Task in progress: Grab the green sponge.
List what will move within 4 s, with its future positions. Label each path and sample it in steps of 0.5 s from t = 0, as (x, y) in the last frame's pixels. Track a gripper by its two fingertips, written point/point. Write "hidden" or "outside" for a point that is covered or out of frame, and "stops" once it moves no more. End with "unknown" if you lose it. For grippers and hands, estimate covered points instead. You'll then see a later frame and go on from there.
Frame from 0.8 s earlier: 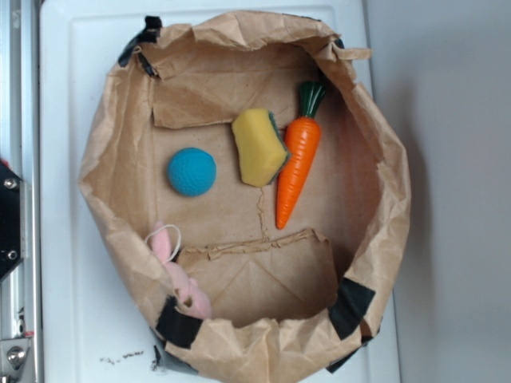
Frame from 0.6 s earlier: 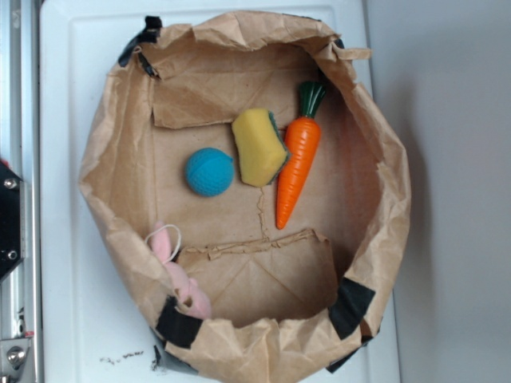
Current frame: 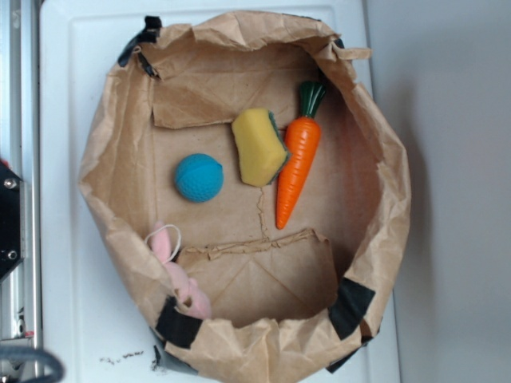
orange toy carrot: (299, 152) (299, 152) (299, 152) (299, 152) (299, 152) (299, 152) (312, 142) (309, 149) (299, 161)
robot's right gripper: outside outside (94, 185)/(132, 299) (220, 159)/(274, 236) (221, 158)/(276, 235) (244, 123)/(293, 192) (252, 117)/(294, 178) (248, 139)/(283, 190) (255, 150)/(292, 195)

